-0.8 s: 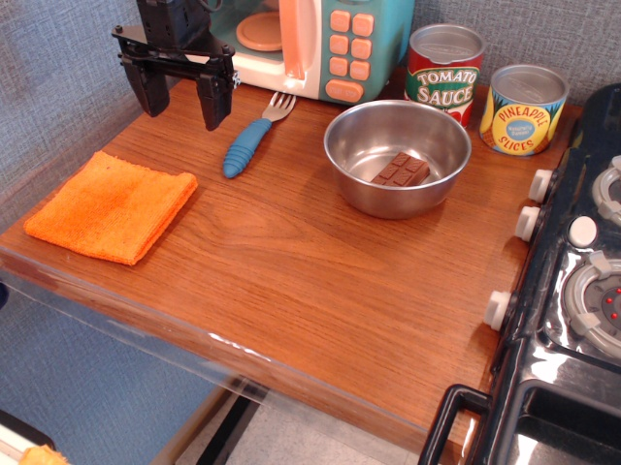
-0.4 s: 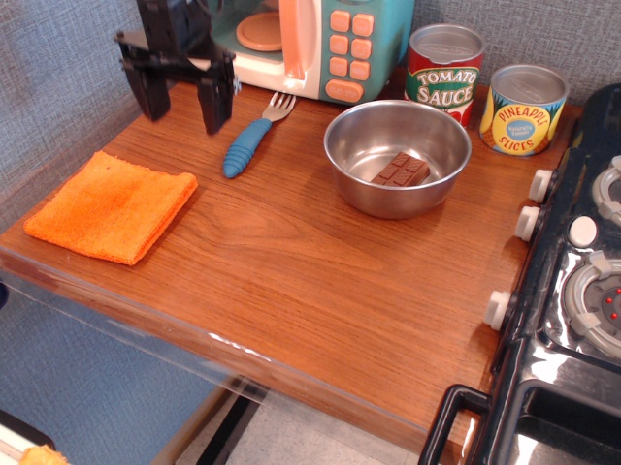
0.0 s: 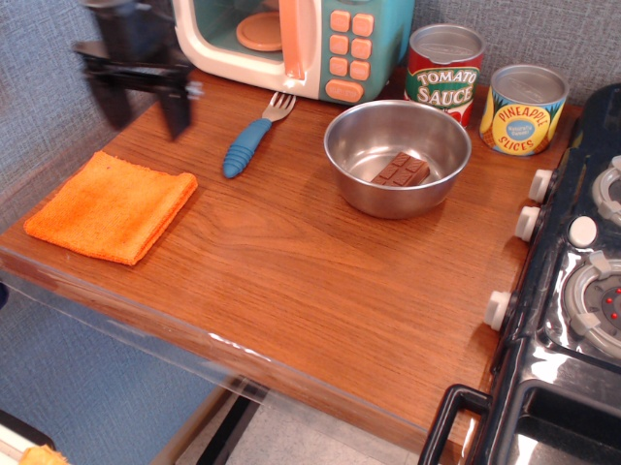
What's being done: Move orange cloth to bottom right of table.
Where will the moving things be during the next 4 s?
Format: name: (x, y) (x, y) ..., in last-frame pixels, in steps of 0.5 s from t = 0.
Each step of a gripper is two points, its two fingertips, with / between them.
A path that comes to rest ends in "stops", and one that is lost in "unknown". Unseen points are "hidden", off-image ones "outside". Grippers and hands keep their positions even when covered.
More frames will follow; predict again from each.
orange cloth: (113, 207) (113, 207) (113, 207) (113, 207) (127, 225) (250, 268) (330, 298) (340, 318) (341, 324)
black robot gripper: (119, 129)/(178, 138) (94, 172)/(146, 185) (78, 199)/(126, 216) (78, 199)/(126, 217) (89, 214)/(141, 233) (205, 256)/(266, 274) (282, 285)/(349, 302) (280, 274)/(353, 295) (255, 226)/(332, 252)

